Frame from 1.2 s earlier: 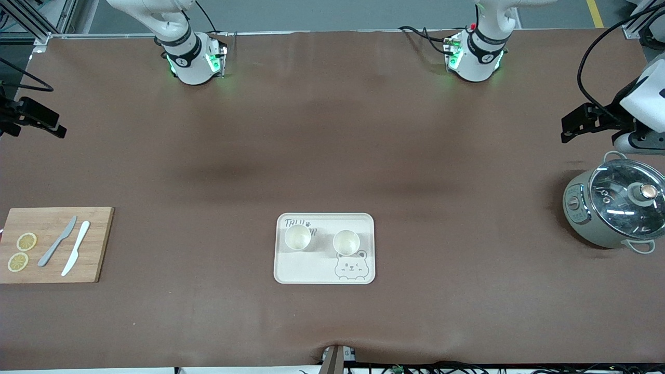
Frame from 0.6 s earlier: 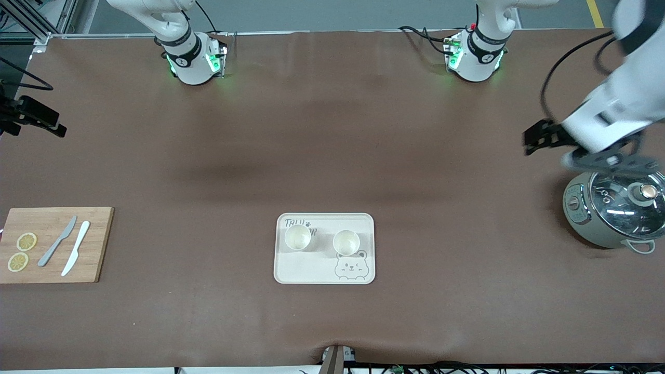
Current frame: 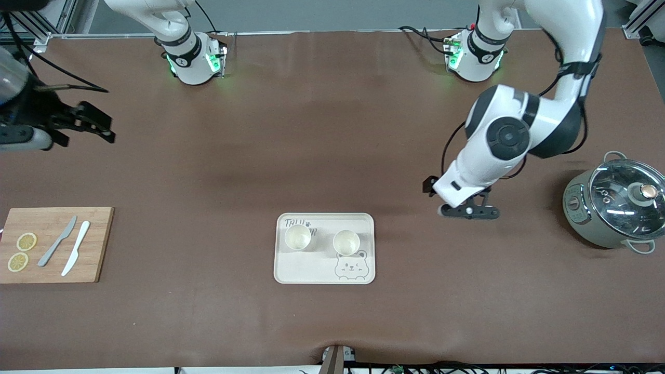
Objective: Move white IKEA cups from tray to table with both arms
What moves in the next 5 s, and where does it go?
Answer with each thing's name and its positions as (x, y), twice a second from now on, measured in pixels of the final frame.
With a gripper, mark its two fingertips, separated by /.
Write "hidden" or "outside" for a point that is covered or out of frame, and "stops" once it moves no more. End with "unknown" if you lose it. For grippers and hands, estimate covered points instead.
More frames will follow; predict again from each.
white cup: (298, 238) (298, 238) (298, 238) (298, 238) (298, 238) (298, 238) (302, 238) (300, 231) (260, 229) (203, 231) (164, 233)
white cup: (346, 243) (346, 243) (346, 243) (346, 243) (346, 243) (346, 243) (344, 244) (363, 238) (428, 207) (468, 173) (470, 174)
robot's left gripper: (432, 193)/(465, 195) (390, 215)/(421, 215) (365, 232)/(396, 232) (347, 241)/(376, 240) (346, 249)/(375, 247) (347, 249)/(373, 246) (353, 246)/(357, 245) (374, 239)/(375, 239) (445, 209)/(446, 209) (478, 173)/(479, 173) (481, 176)/(482, 176)
robot's right gripper: (68, 142)/(110, 139) (125, 175)/(164, 170) (198, 199)/(233, 196) (242, 210)/(274, 210) (270, 223)/(298, 225) (275, 230)/(302, 233) (289, 233)/(297, 233) (291, 232)/(292, 232) (249, 227)/(250, 227) (189, 232)/(190, 232) (147, 236)/(148, 236)

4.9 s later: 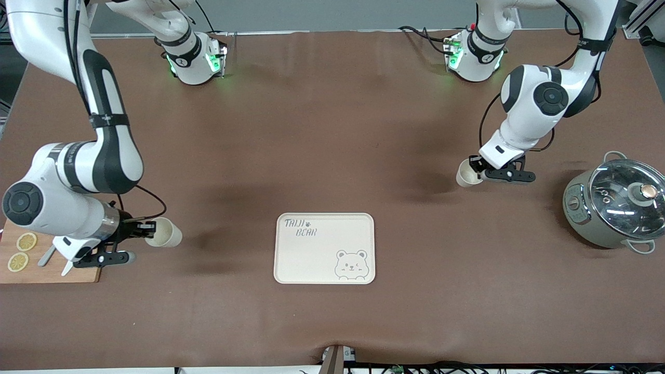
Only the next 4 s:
white cup: (470, 173) (471, 179) (473, 184) stops
robot's left gripper: (480, 176)/(481, 176) (485, 185)/(486, 185) (480, 189)/(484, 190) (475, 187)/(499, 191) (482, 180)/(512, 185) (482, 218)/(516, 222) (508, 225)/(548, 227) (580, 136)/(630, 141) (552, 126)/(600, 133)
robot's right gripper: (151, 235)/(152, 235) (141, 241)/(142, 240) (150, 241)/(152, 241) (136, 244)/(158, 242) (103, 236)/(132, 234) (63, 218)/(96, 218) (35, 192)/(70, 193) (9, 165)/(46, 167) outside/(30, 143)

